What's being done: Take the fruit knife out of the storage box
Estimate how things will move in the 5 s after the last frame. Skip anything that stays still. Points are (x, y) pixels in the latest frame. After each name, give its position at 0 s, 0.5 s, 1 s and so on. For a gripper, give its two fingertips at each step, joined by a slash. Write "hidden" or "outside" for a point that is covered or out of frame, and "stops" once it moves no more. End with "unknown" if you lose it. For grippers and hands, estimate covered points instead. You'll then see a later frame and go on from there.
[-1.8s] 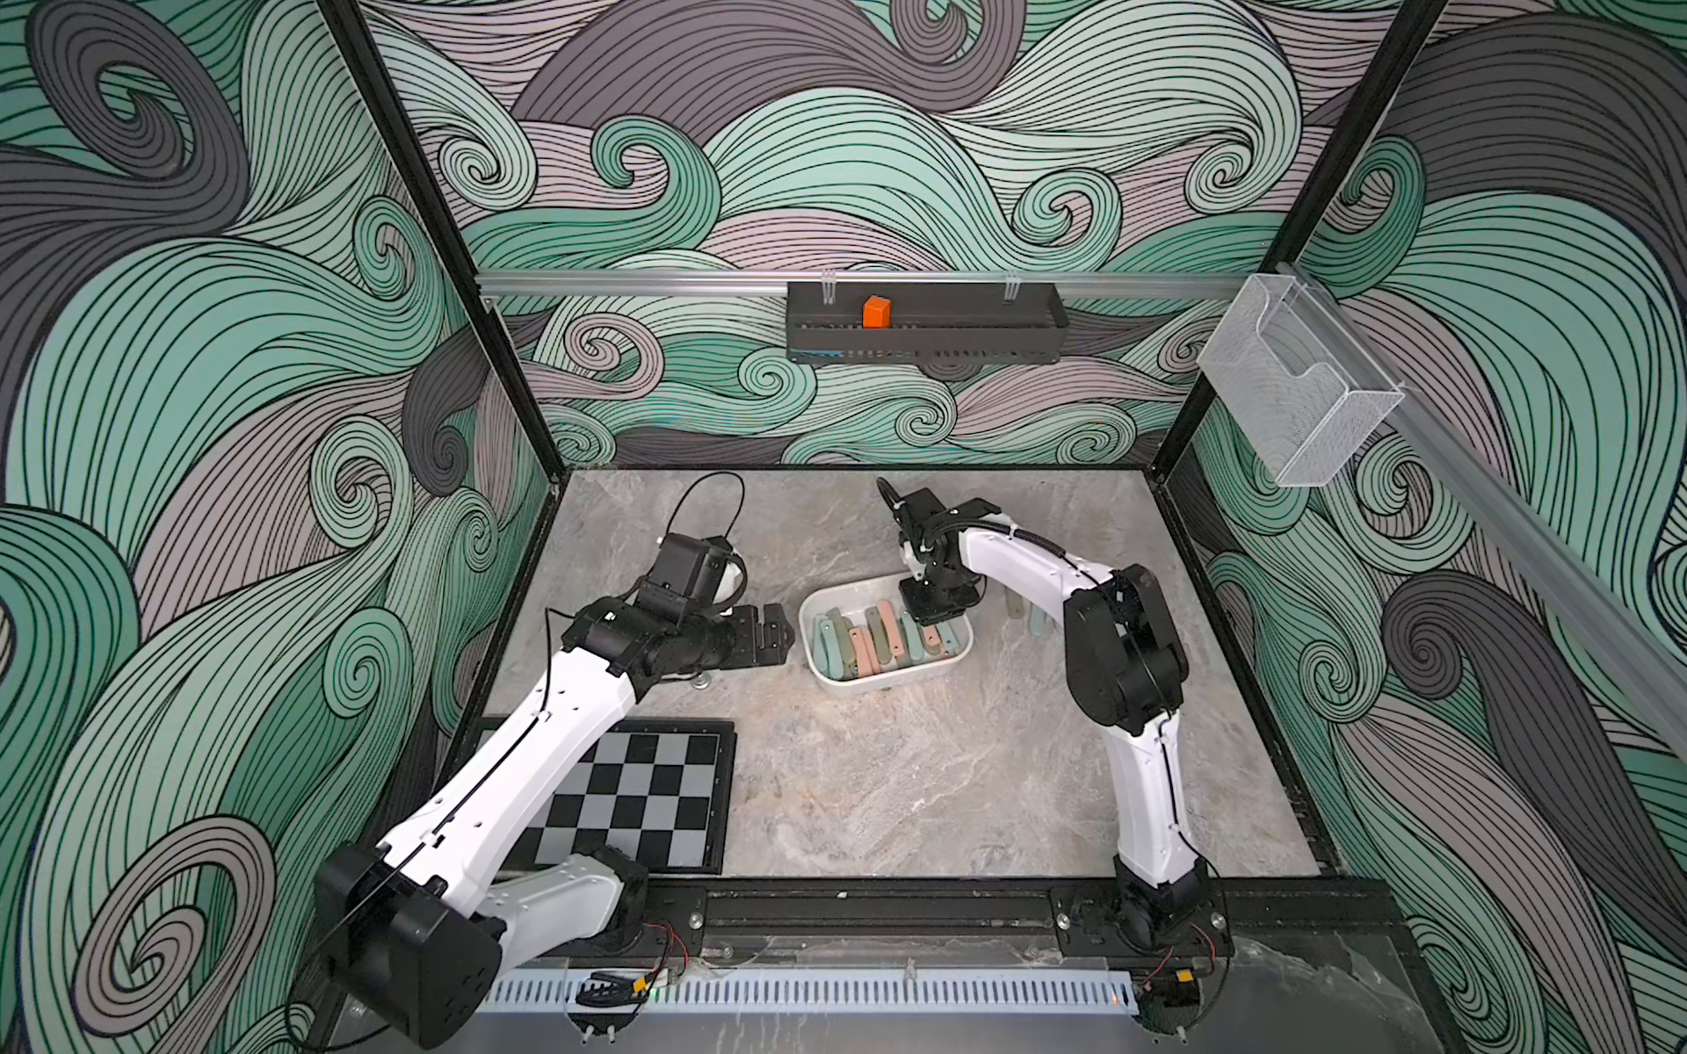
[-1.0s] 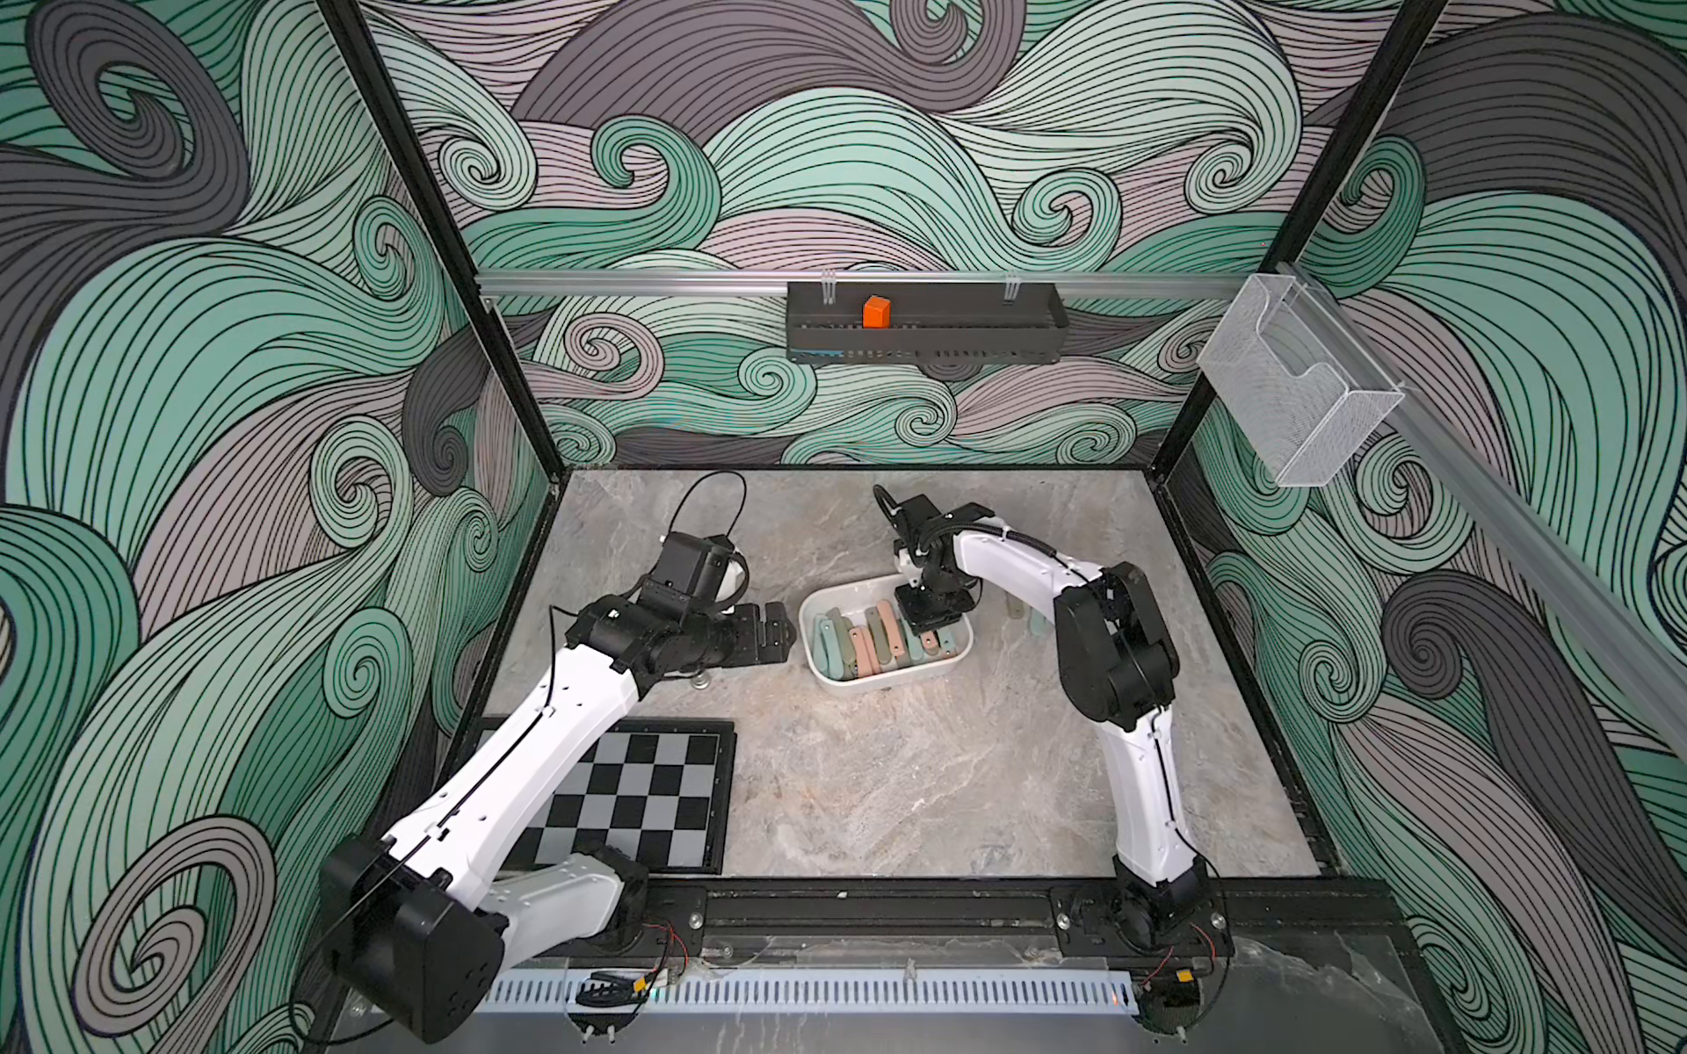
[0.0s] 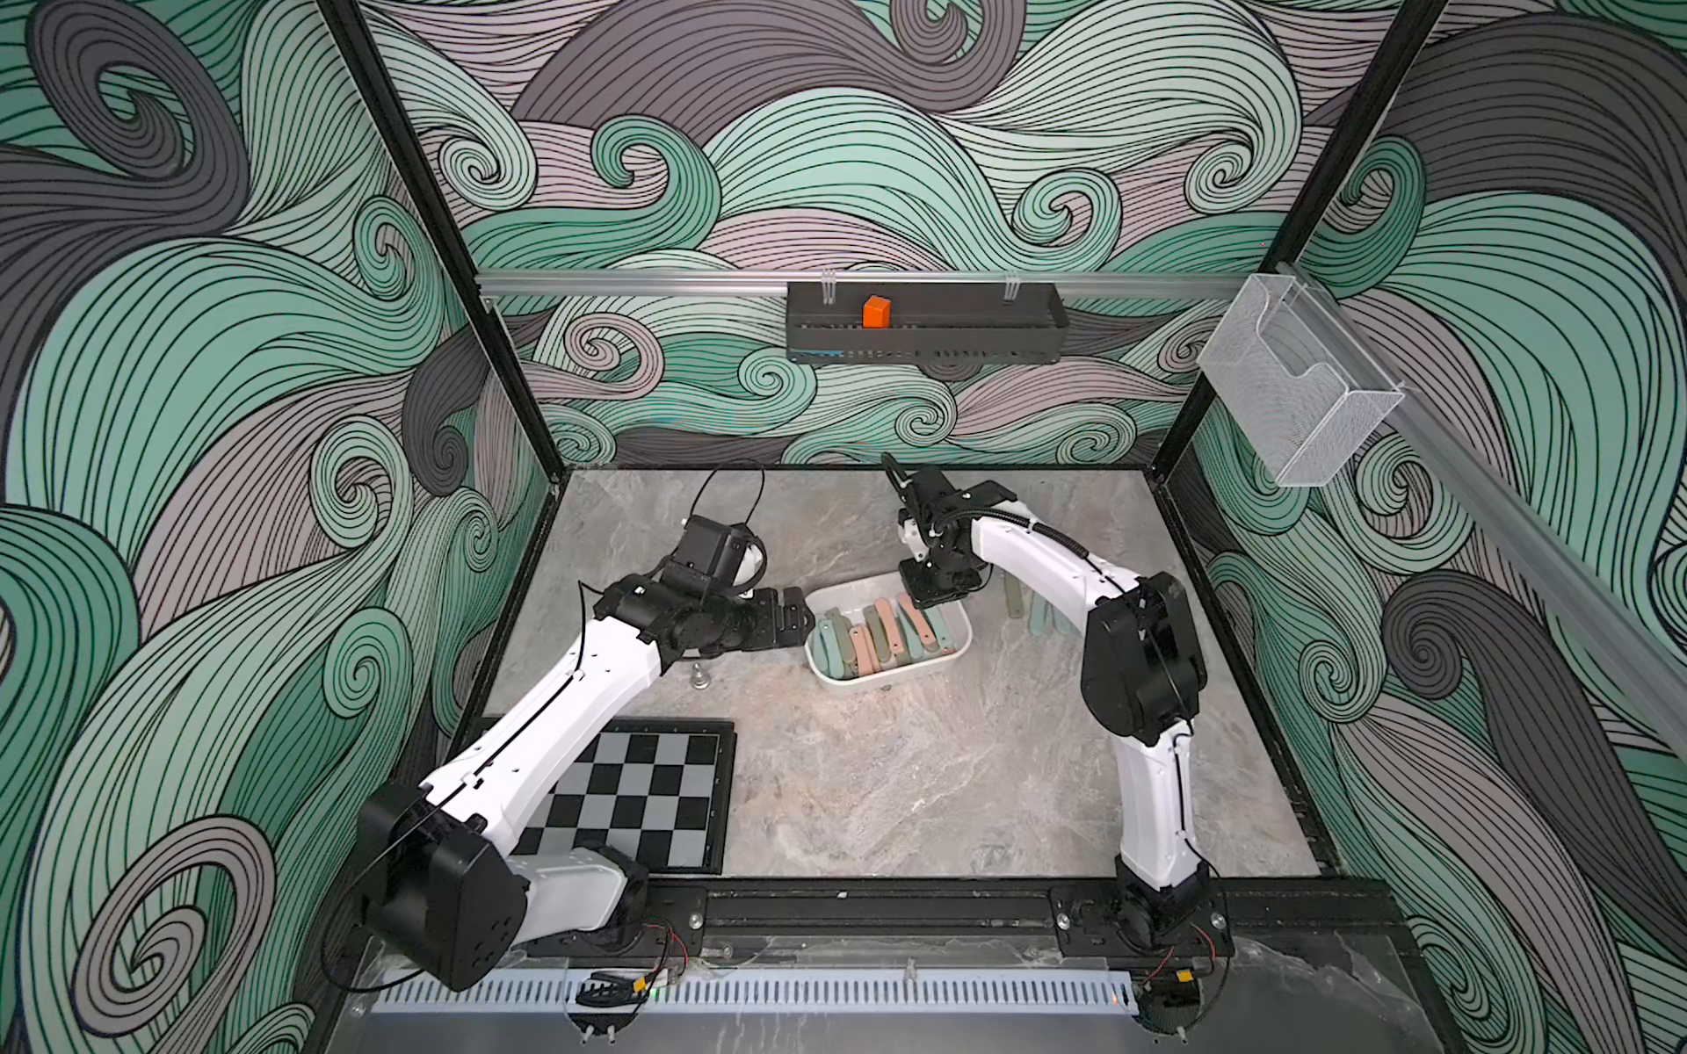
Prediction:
pink fruit knife: (917, 622) (925, 632) (925, 630) (923, 624) (946, 615) (970, 606) (988, 598) stops
robot's left gripper: (749, 632)/(812, 623) (749, 632)/(813, 623) (744, 636)/(808, 627) (744, 635)/(808, 627) (782, 609)/(845, 603) (827, 620)/(890, 617) (829, 618)/(891, 615) (776, 615)/(841, 611) (738, 635)/(805, 629) (725, 646)/(793, 640) (725, 646)/(792, 640)
robot's right gripper: (915, 605)/(933, 600) (911, 626)/(927, 622) (915, 622)/(921, 621) (914, 603)/(921, 601) (970, 559)/(977, 559) (983, 592)/(990, 592) (977, 591)/(999, 592) (928, 573)/(966, 569) (879, 609)/(931, 597) (896, 623)/(912, 618) (900, 631)/(914, 626)

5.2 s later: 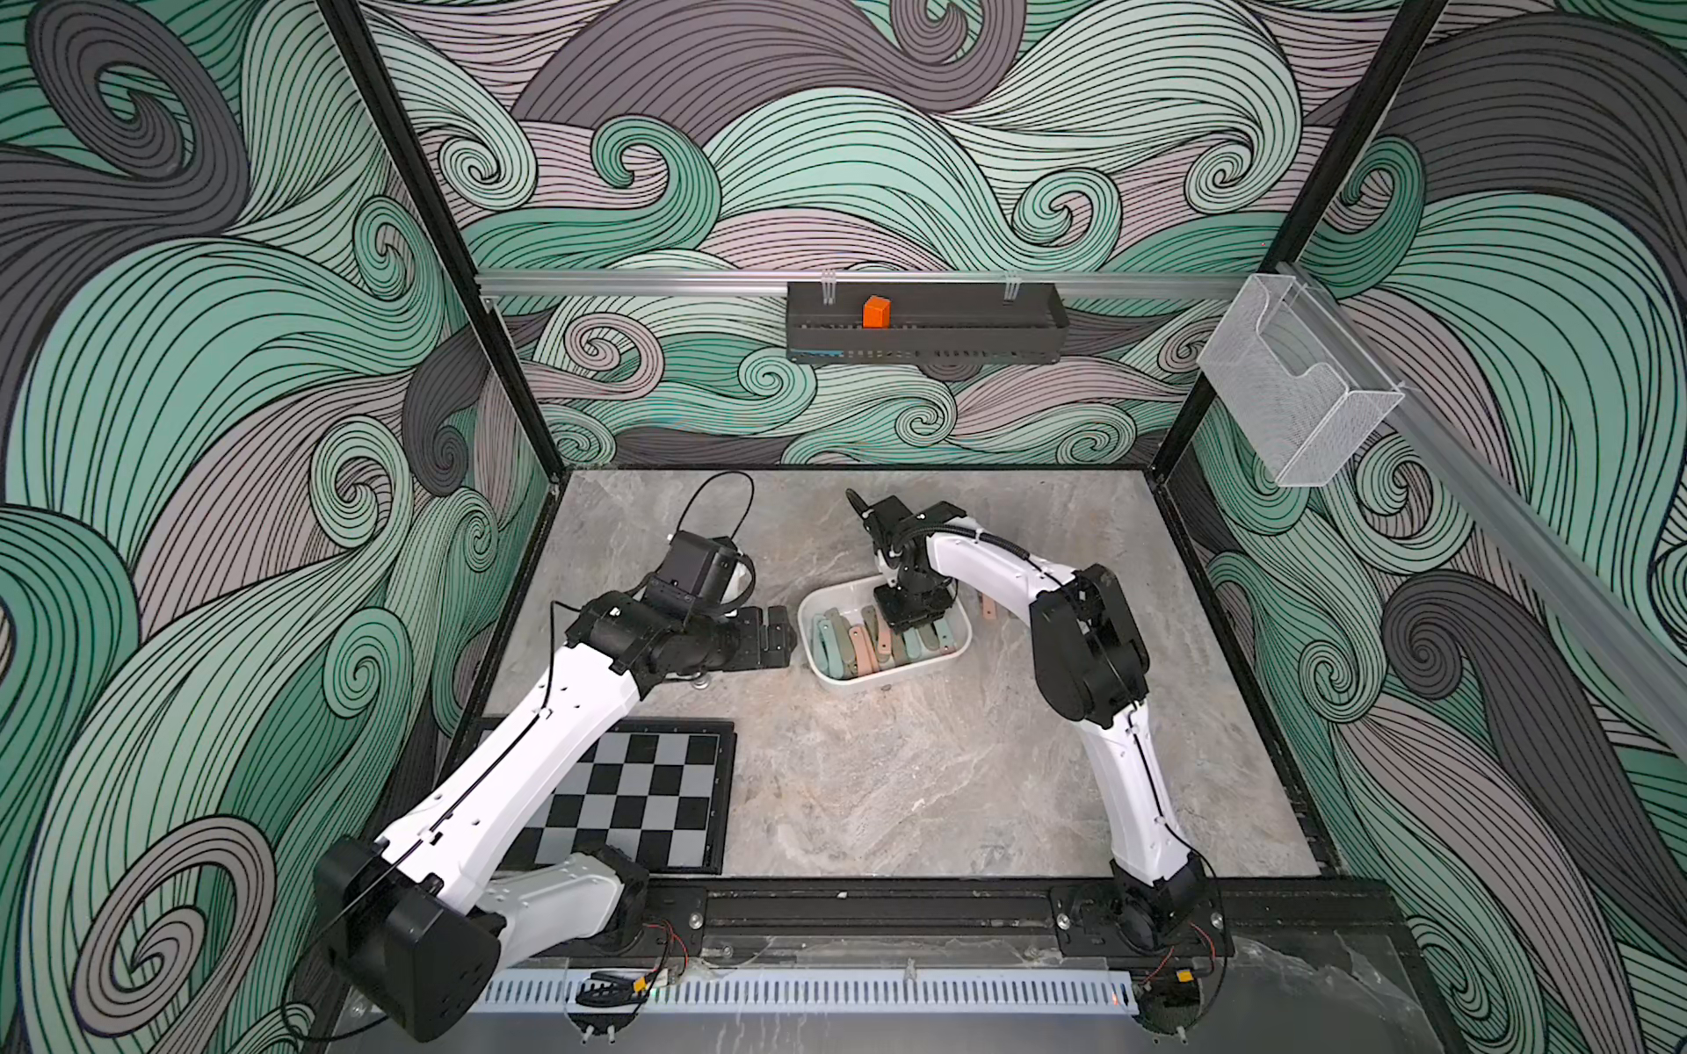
mint green fruit knife: (909, 635) (909, 635) (909, 635) (909, 635) (917, 617) (962, 580) (970, 593) stops
robot's left gripper: (725, 647)/(793, 640) (725, 650)/(792, 643) (724, 653)/(792, 646) (729, 653)/(795, 646) (743, 641)/(808, 634) (790, 610)/(853, 602) (805, 619)/(868, 612) (807, 617)/(869, 610) (780, 625)/(845, 620) (739, 646)/(807, 641) (721, 658)/(790, 652)
robot's right gripper: (896, 632)/(915, 625) (894, 631)/(912, 625) (896, 633)/(909, 629) (903, 629)/(908, 627) (907, 602)/(913, 601) (962, 561)/(968, 561) (966, 588)/(971, 588) (953, 577)/(978, 579) (949, 560)/(989, 561) (890, 608)/(940, 597) (886, 635)/(911, 627)

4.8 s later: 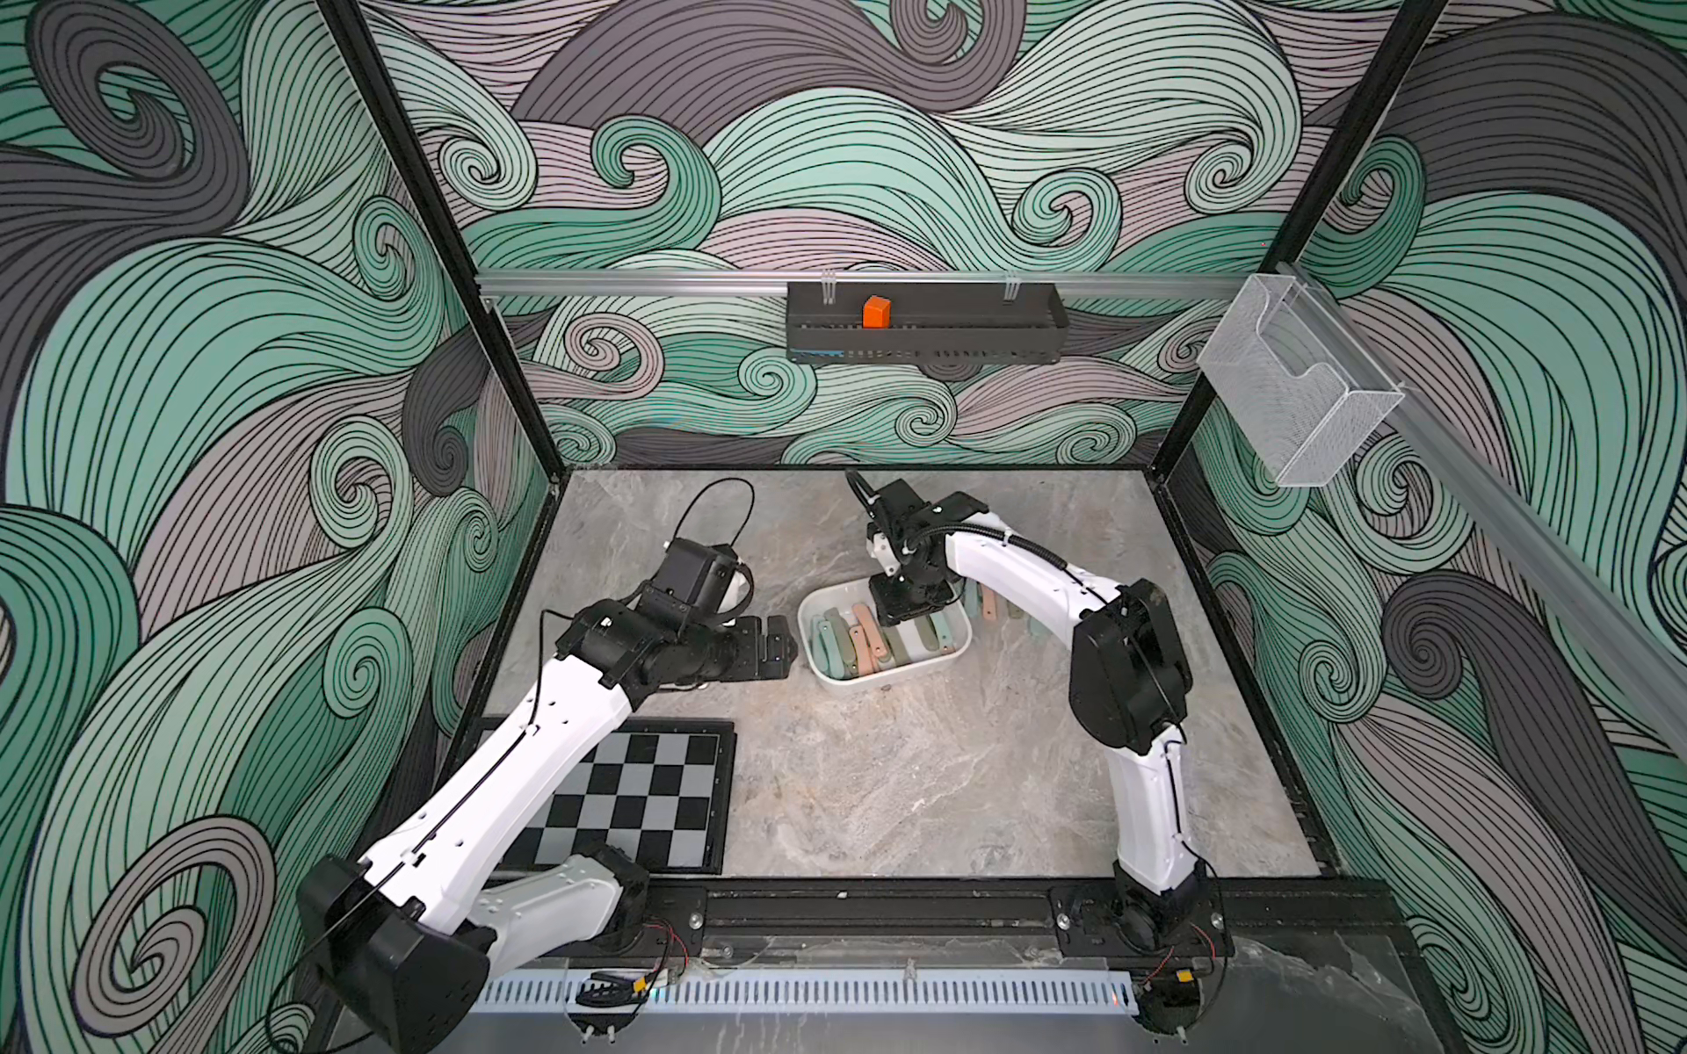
olive fruit knife: (894, 640) (897, 640) (900, 639) (903, 633) (909, 618) (971, 587) (1002, 651) (1003, 664) stops
robot's left gripper: (725, 656)/(794, 650) (719, 659)/(787, 652) (715, 658)/(784, 650) (717, 660)/(785, 652) (729, 659)/(795, 653) (765, 651)/(828, 643) (798, 652)/(860, 650) (796, 656)/(859, 654) (784, 655)/(849, 655) (747, 646)/(813, 643) (707, 664)/(776, 656)
robot's right gripper: (882, 621)/(909, 613) (892, 644)/(915, 636) (889, 640)/(907, 633) (893, 636)/(905, 631) (894, 610)/(906, 606) (953, 583)/(966, 582) (997, 644)/(1011, 643) (992, 663)/(1011, 662) (988, 646)/(1017, 645) (939, 584)/(990, 580) (879, 614)/(922, 603)

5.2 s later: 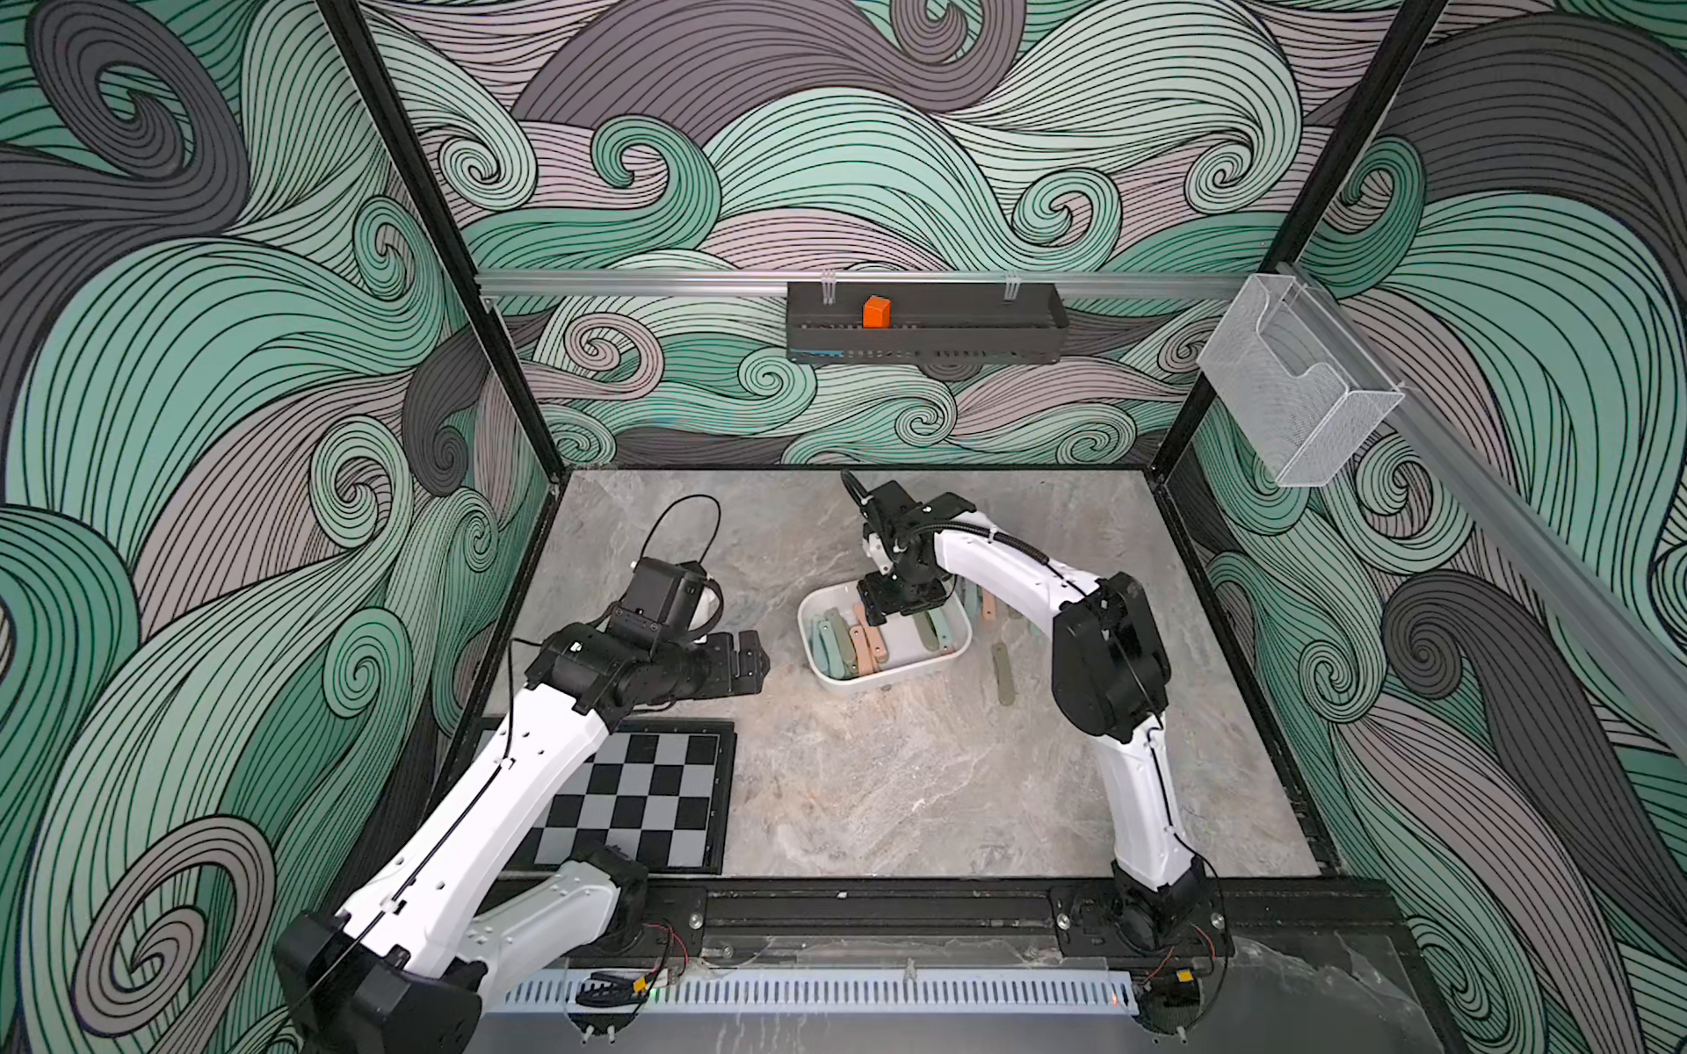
pink fruit knife: (873, 632) (873, 633) (875, 635) (876, 635) (878, 635) (880, 638) (886, 636) (892, 630) (900, 620) (958, 603) (1019, 642)
robot's left gripper: (697, 673)/(766, 664) (687, 678)/(756, 667) (689, 680)/(758, 668) (689, 683)/(758, 670) (690, 684)/(759, 671) (690, 689)/(759, 676) (691, 689)/(759, 677) (699, 687)/(766, 675) (715, 667)/(780, 654) (765, 645)/(830, 642) (831, 645)/(897, 654)
robot's right gripper: (870, 622)/(909, 610) (867, 626)/(893, 616) (866, 628)/(889, 619) (869, 628)/(883, 622) (873, 627)/(882, 624) (865, 635)/(882, 628) (878, 636)/(893, 628) (880, 634)/(891, 628) (889, 615)/(900, 610) (949, 591)/(962, 589) (1017, 652)/(1030, 652)

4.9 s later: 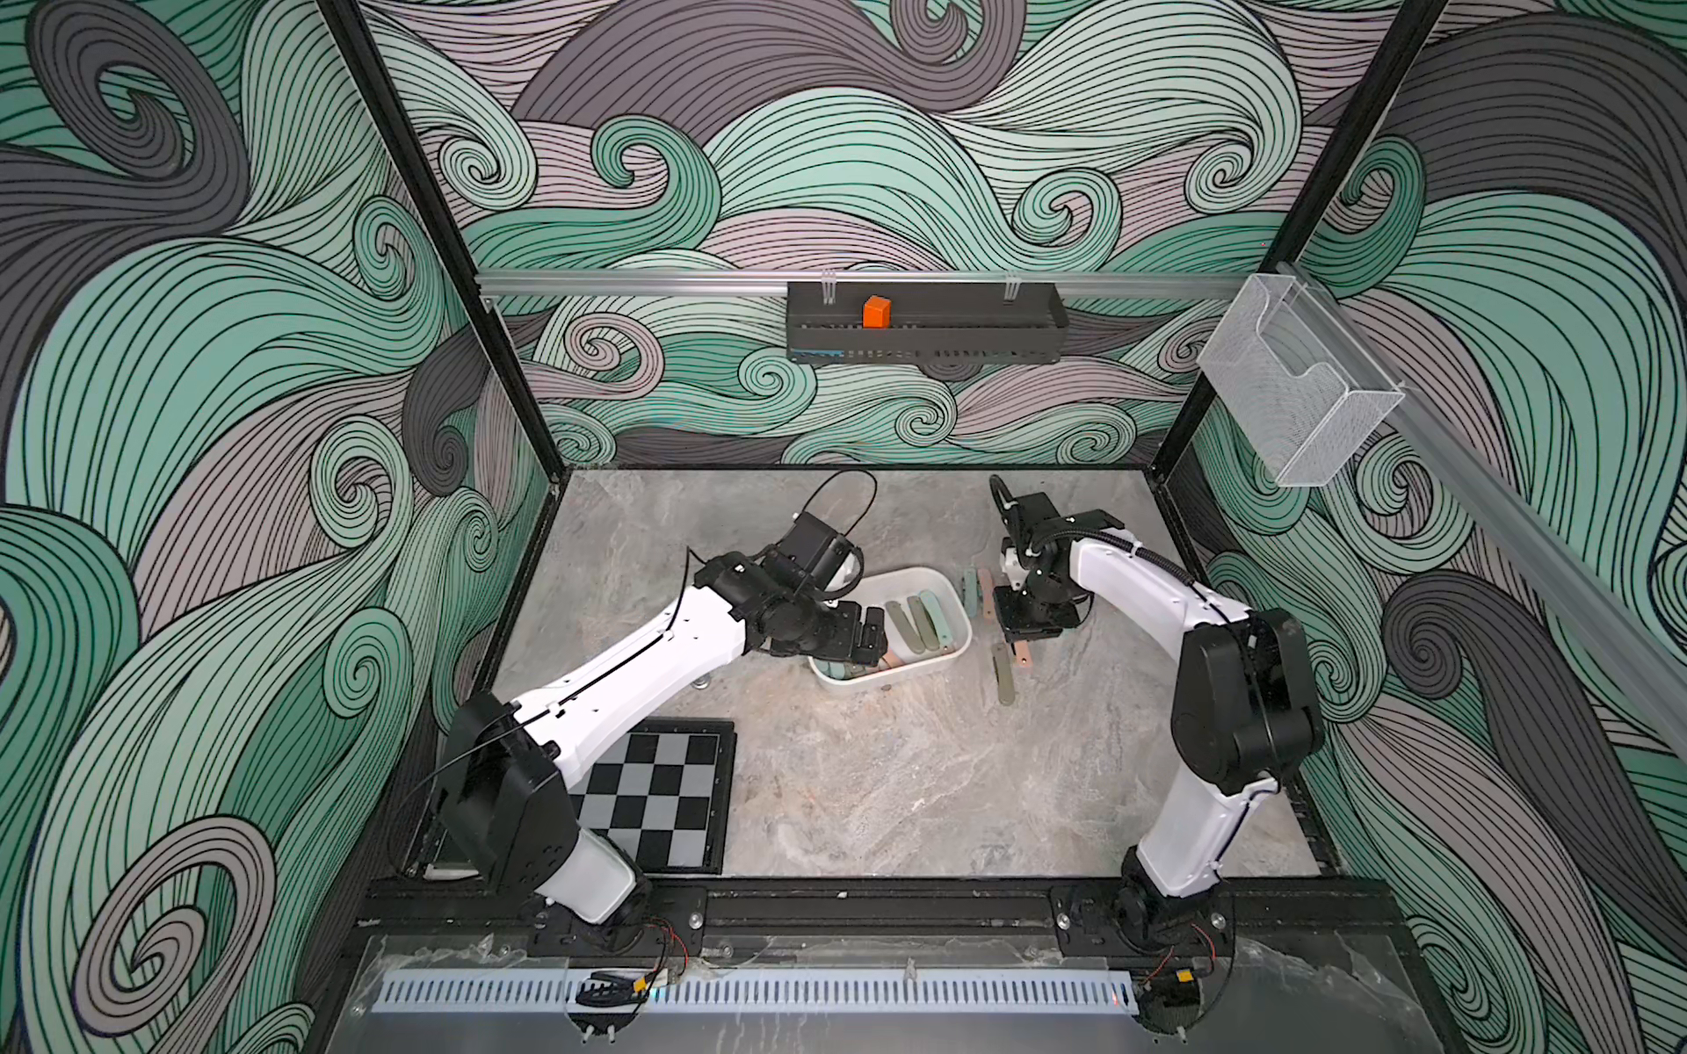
pink fruit knife: (1017, 635) (1025, 669) stops
olive fruit knife: (902, 624) hidden hidden (902, 624) (902, 624) (904, 630) (907, 630) (907, 630) (912, 623) (951, 611) (1024, 635)
robot's left gripper: (819, 642)/(885, 649) (871, 657)/(938, 676) (852, 635)/(918, 656) (775, 610)/(844, 618) (728, 633)/(797, 633) (716, 641)/(786, 637) (713, 646)/(783, 642) (710, 650)/(779, 645) (730, 636)/(798, 634) (777, 623)/(845, 629) (852, 622)/(918, 638)
robot's right gripper: (1009, 639)/(1023, 638) (1018, 673)/(1031, 672) (1002, 647)/(1038, 645) (952, 589)/(1006, 581) (891, 619)/(936, 603) (890, 627)/(914, 619) (893, 630)/(909, 625) (896, 628)/(907, 625) (897, 614)/(909, 611) (940, 599)/(953, 598) (1017, 640)/(1031, 640)

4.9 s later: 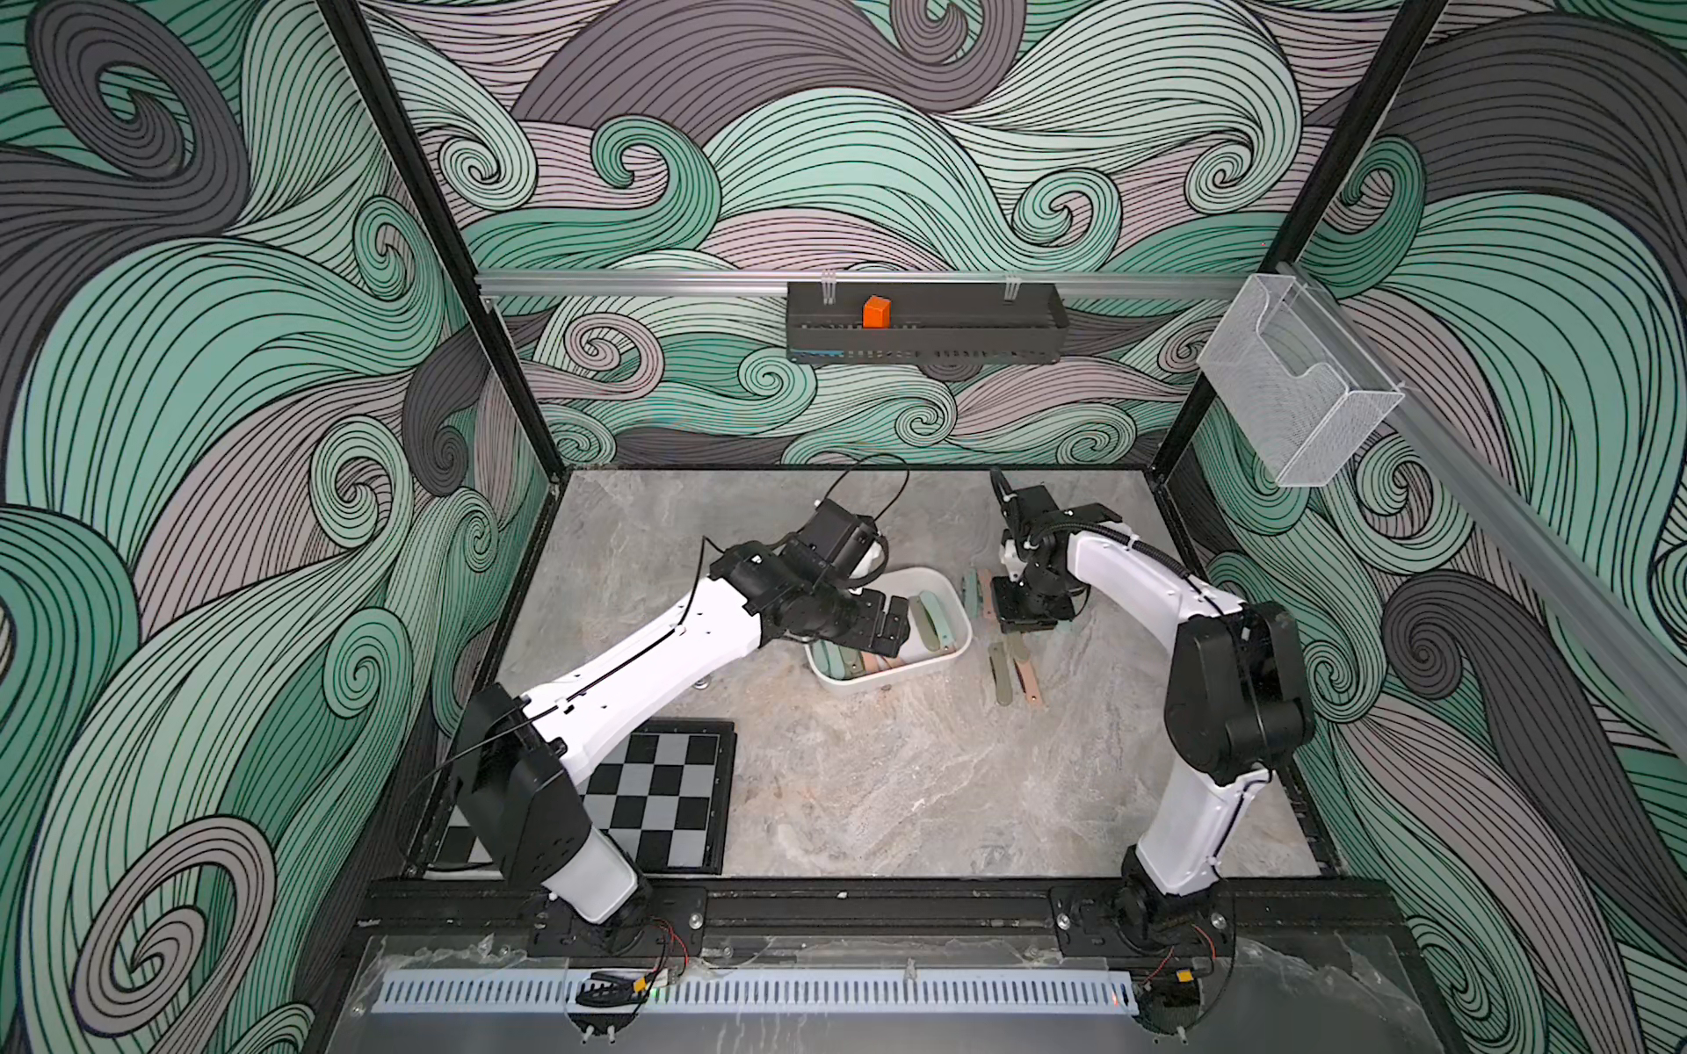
olive fruit knife: (1023, 632) (1031, 646) (1039, 661) (1046, 675) (1046, 675) (1046, 675) (1046, 675) hidden hidden (1046, 675) (1046, 675)
pink fruit knife: (878, 646) (878, 646) (878, 646) (878, 646) (878, 646) (878, 646) (879, 646) (883, 646) (888, 642) (895, 635) (904, 620)
robot's left gripper: (840, 619)/(906, 634) (886, 638)/(951, 660) (885, 639)/(950, 662) (820, 623)/(888, 638) (755, 632)/(825, 637) (732, 646)/(802, 647) (730, 648)/(800, 648) (729, 653)/(799, 653) (730, 658)/(800, 658) (732, 663)/(801, 663) (746, 643)/(815, 642)
robot's right gripper: (1005, 629)/(1018, 629) (1040, 667)/(1053, 668) (1031, 670)/(1062, 672) (992, 610)/(1050, 611) (920, 604)/(976, 593) (884, 644)/(914, 629) (865, 645)/(893, 632) (865, 646)/(882, 640) (872, 641)/(883, 637) (878, 626)/(890, 622) (888, 600)/(899, 597)

